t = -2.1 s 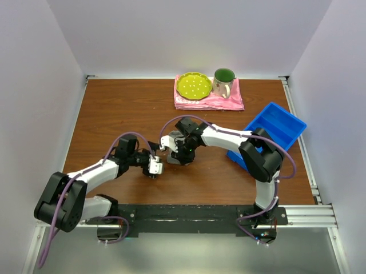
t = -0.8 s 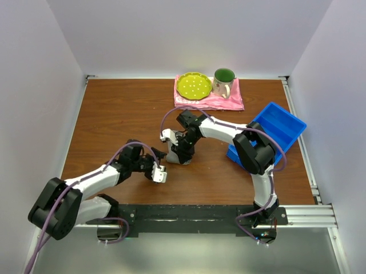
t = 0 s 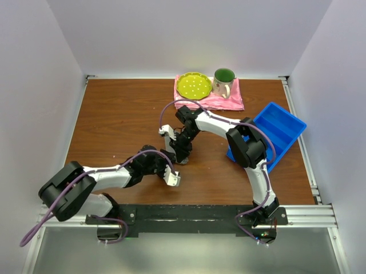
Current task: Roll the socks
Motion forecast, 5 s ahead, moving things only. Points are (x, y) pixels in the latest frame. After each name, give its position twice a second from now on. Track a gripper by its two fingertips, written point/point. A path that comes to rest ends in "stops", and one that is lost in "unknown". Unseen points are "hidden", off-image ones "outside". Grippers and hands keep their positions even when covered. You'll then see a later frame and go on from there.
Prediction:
robot's left gripper: (174, 154)/(172, 165) (175, 156)/(174, 158) (175, 156)/(175, 157) (175, 157)/(175, 157) (175, 156)/(175, 157) (177, 155)/(176, 156) (179, 154)/(178, 155) (179, 155)/(179, 155) (180, 157)/(180, 157) stops
robot's right gripper: (178, 161)/(178, 159) (179, 161)/(179, 158) (179, 161)/(180, 157) (183, 154)/(185, 145) (191, 141)/(195, 129) (197, 142)/(204, 125) (202, 143)/(209, 127) (206, 150)/(210, 133) (196, 157)/(197, 140) (193, 163)/(192, 148) (192, 167)/(189, 153)

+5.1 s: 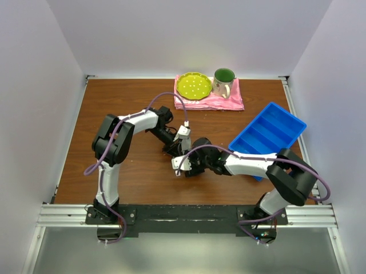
grey sock: (184, 150) (184, 151) (182, 151) (174, 151) (169, 151) (165, 151) (161, 151) stops
robot's left gripper: (181, 159)/(181, 160) (181, 160)/(180, 160) (179, 160)/(179, 161) (170, 160)/(170, 162) (169, 156)/(167, 164) (165, 149)/(161, 164) (162, 153)/(156, 168) (151, 135)/(149, 151) (145, 139)/(142, 157) (146, 143)/(141, 161) (150, 135)/(146, 153)
robot's right gripper: (190, 167)/(188, 154) (188, 165)/(186, 158) (186, 163)/(185, 159) (177, 163)/(176, 159) (174, 165)/(173, 162) (169, 167)/(168, 163) (168, 166)/(168, 162) (166, 164)/(166, 161) (166, 161)/(165, 158) (167, 162)/(167, 159) (169, 163)/(168, 160)

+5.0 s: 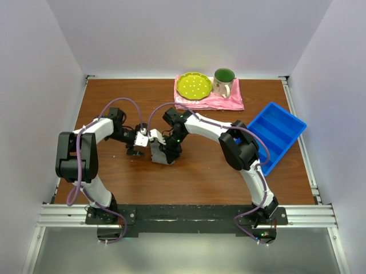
grey sock: (161, 151) (162, 152) (162, 152) (162, 152) (162, 152) (162, 153) (164, 156) (164, 157) stops
robot's left gripper: (150, 135)/(146, 153) (151, 127)/(150, 144) (153, 130)/(151, 143) (159, 129)/(158, 140) (161, 140)/(161, 140) (162, 141)/(162, 141) (167, 140)/(167, 140) (167, 139)/(167, 140) (169, 125)/(171, 134) (152, 106)/(159, 119) (140, 111)/(143, 130)
robot's right gripper: (169, 163)/(168, 160) (170, 163)/(169, 161) (170, 164)/(169, 161) (170, 164)/(169, 161) (170, 163)/(169, 161) (170, 165)/(169, 163) (169, 168)/(168, 166) (169, 169)/(168, 167) (170, 169)/(170, 167) (173, 171)/(172, 169) (173, 171)/(173, 169)

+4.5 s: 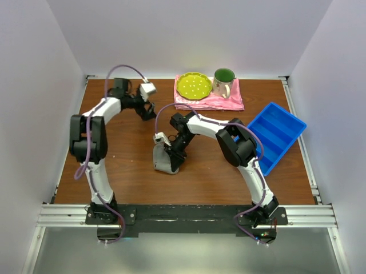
grey sock: (164, 159) (164, 159) (165, 159) (166, 159) (166, 160) (167, 160) (167, 160) (168, 160) (168, 158) (170, 151) (168, 153)
robot's left gripper: (150, 102)/(157, 115) (141, 117)/(143, 136) (158, 150)/(151, 169) (165, 156)/(157, 173) (167, 162)/(162, 173) (167, 166)/(166, 169) (166, 166)/(165, 169) (167, 164)/(165, 168) (167, 164)/(165, 168) (166, 154)/(165, 158) (164, 161)/(163, 164)
robot's right gripper: (173, 171)/(172, 169) (173, 171)/(173, 169) (173, 170)/(173, 169) (173, 170)/(173, 169) (173, 170)/(173, 169) (175, 165)/(175, 161) (171, 147)/(172, 141) (166, 153)/(167, 150) (166, 156)/(166, 156) (177, 140)/(177, 140) (175, 137)/(180, 133)

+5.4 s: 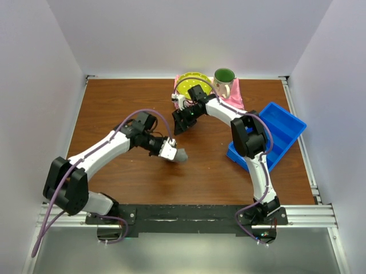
grey sock: (174, 154) (173, 145) (168, 151) (167, 153) (168, 156) (169, 157) (168, 157) (168, 157) (165, 157) (163, 156) (161, 155)
robot's left gripper: (173, 152)/(172, 156) (176, 124)/(175, 128) (172, 141)/(172, 145) (166, 159)/(165, 163) (168, 163)/(167, 166) (168, 163)/(167, 167) (168, 163)/(167, 167) (168, 164)/(167, 167) (166, 157)/(163, 167) (167, 151)/(161, 167) (163, 151)/(157, 167)
robot's right gripper: (175, 134)/(182, 129) (189, 113)/(197, 108) (194, 116)/(202, 111) (197, 141)/(199, 134) (187, 160)/(187, 143) (175, 169)/(173, 153) (175, 171)/(174, 159) (174, 167)/(174, 167) (170, 169)/(170, 168) (166, 166)/(166, 165) (164, 164)/(164, 164)

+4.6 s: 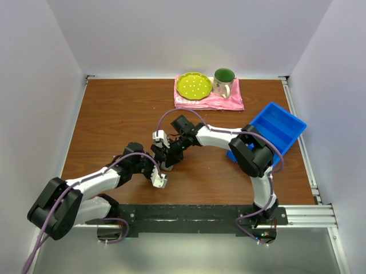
robot's left gripper: (166, 151)/(160, 167) (163, 152)/(156, 167) (162, 155)/(156, 166) (159, 159)/(158, 160) (162, 159)/(161, 159) (163, 159)/(162, 160) (162, 159)/(162, 160) (162, 163)/(161, 164) stops
robot's right gripper: (166, 166)/(166, 165) (164, 164)/(164, 163) (164, 160)/(164, 159) (165, 159)/(165, 158) (168, 152)/(171, 146) (182, 130)/(187, 120) (185, 145)/(190, 132) (174, 159)/(174, 143) (168, 172)/(166, 155) (164, 172)/(163, 157) (164, 172)/(163, 158)

